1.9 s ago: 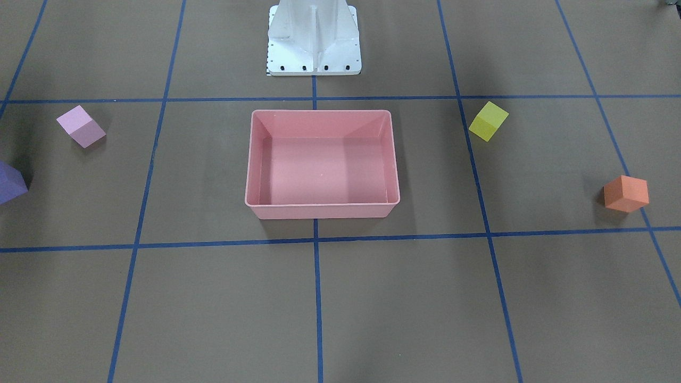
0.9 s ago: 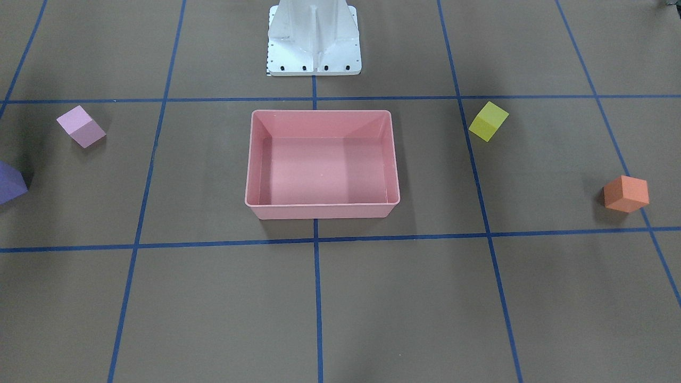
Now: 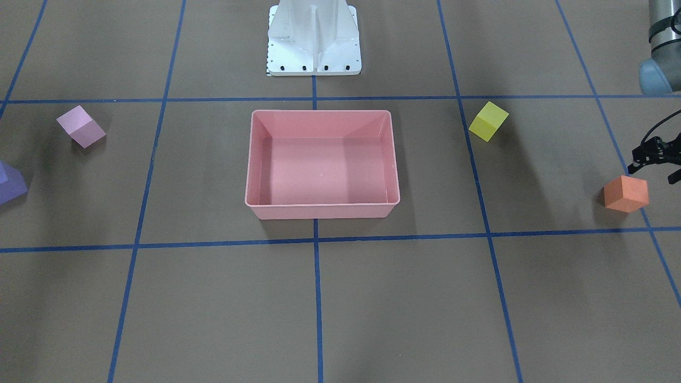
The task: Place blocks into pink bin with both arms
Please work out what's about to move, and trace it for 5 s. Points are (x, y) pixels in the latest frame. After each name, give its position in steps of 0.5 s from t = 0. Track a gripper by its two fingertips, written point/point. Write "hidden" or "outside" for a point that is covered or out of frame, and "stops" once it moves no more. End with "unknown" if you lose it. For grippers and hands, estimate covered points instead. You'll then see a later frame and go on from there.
orange block: (626, 194) (626, 194) (623, 195) (617, 195) (538, 185) (456, 174) (369, 161) (334, 172) (316, 185) stops
robot's left gripper: (667, 183)/(630, 173) (651, 196)/(615, 186) (640, 197)/(609, 188) (625, 198)/(602, 190) (573, 188)/(551, 183) (454, 174)/(432, 171) (370, 156)/(344, 155) (411, 147)/(374, 144) (545, 159)/(507, 148) (634, 172)/(597, 157) (647, 174)/(609, 158)
robot's right gripper: outside outside outside outside outside outside outside (6, 170)/outside (32, 145)/outside (64, 122)/(27, 143) (89, 118)/(53, 137)

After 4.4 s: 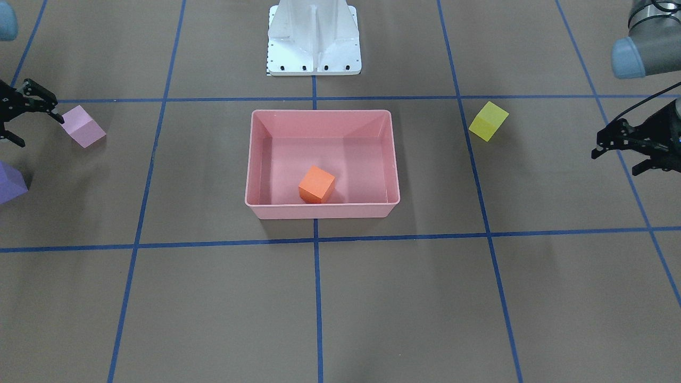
light pink block: (81, 127) (81, 127) (94, 132) (108, 138) (122, 143) (181, 156) (242, 168) (284, 178) stops
robot's left gripper: (628, 172)/(590, 156) (647, 174)/(609, 158) (647, 174)/(609, 158) (647, 174)/(609, 158) (647, 174)/(609, 158) (646, 174)/(608, 159) (643, 175)/(605, 161) (629, 177)/(592, 165) (589, 177)/(555, 165) (547, 161)/(513, 145) (528, 138)/(495, 122)
robot's right gripper: (60, 124)/(23, 145) (86, 118)/(50, 137) (98, 118)/(63, 135) (102, 122)/(79, 134) (133, 138)/(111, 151) (202, 156)/(177, 167) (277, 151)/(251, 159) (294, 138)/(254, 143) (279, 131)/(237, 136) (213, 152)/(167, 163) (138, 164)/(88, 181)

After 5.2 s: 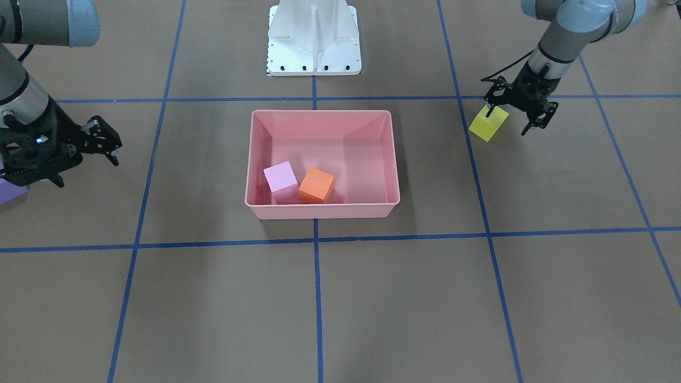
yellow block: (488, 121) (488, 121) (488, 122) (488, 122) (482, 121) (459, 114) (436, 108) (386, 111) (353, 124) (328, 139) (325, 141)
robot's left gripper: (522, 134)/(490, 117) (514, 130)/(484, 113) (509, 127)/(480, 110) (506, 128)/(477, 111) (499, 130)/(474, 115) (487, 118)/(469, 106) (453, 112)/(432, 102) (394, 111)/(369, 104) (394, 117)/(354, 110) (426, 130)/(386, 119) (430, 131)/(389, 120)
robot's right gripper: (116, 165)/(65, 184) (106, 165)/(55, 184) (105, 165)/(54, 185) (103, 166)/(52, 185) (102, 166)/(51, 185) (90, 165)/(39, 185) (51, 160)/(1, 183) (30, 164)/outside (9, 158)/outside outside outside

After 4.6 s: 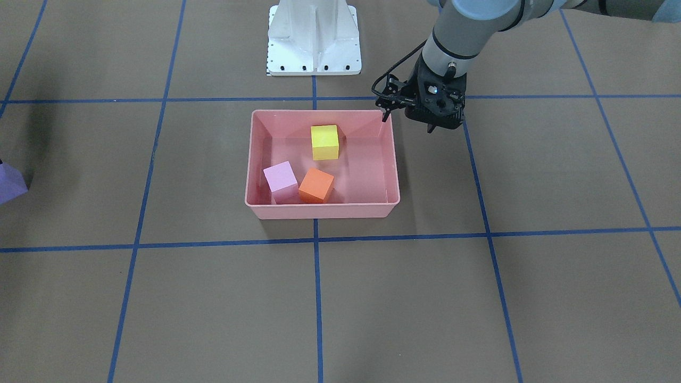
purple block: (7, 183) (7, 183) (7, 183) (7, 183) (6, 182) (6, 182) (7, 182) (8, 182) (64, 176) (138, 169) (209, 164)
robot's left gripper: (428, 130)/(387, 120) (430, 131)/(389, 121) (430, 132)/(390, 121) (430, 132)/(390, 122) (431, 132)/(390, 122) (432, 132)/(392, 123) (434, 133)/(394, 124) (436, 135)/(396, 126) (503, 152)/(462, 140) (610, 164)/(565, 150) outside/(645, 149)
robot's right gripper: outside outside outside (7, 173)/outside (15, 171)/outside (11, 171)/outside (16, 170)/outside (19, 175)/outside (43, 193)/(15, 206) (128, 180)/(98, 188) (242, 154)/(214, 158)

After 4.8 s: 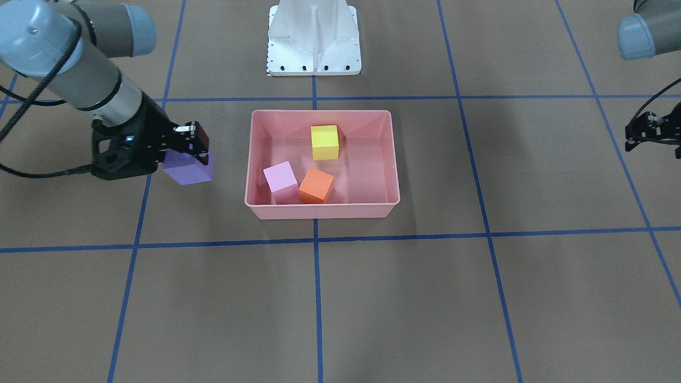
purple block: (187, 164) (255, 164) (322, 165) (368, 167) (369, 175) (370, 182) stops
robot's left gripper: (675, 155)/(629, 148) outside/(653, 150) outside/(653, 151) outside/(653, 151) outside/(652, 147) outside/(678, 129) outside outside outside stops
robot's right gripper: (207, 163)/(178, 168) (304, 142)/(276, 144) (364, 139)/(336, 139) (383, 139)/(343, 136) (349, 168)/(305, 167) (240, 211)/(191, 218) (95, 232)/(38, 249) outside outside outside outside

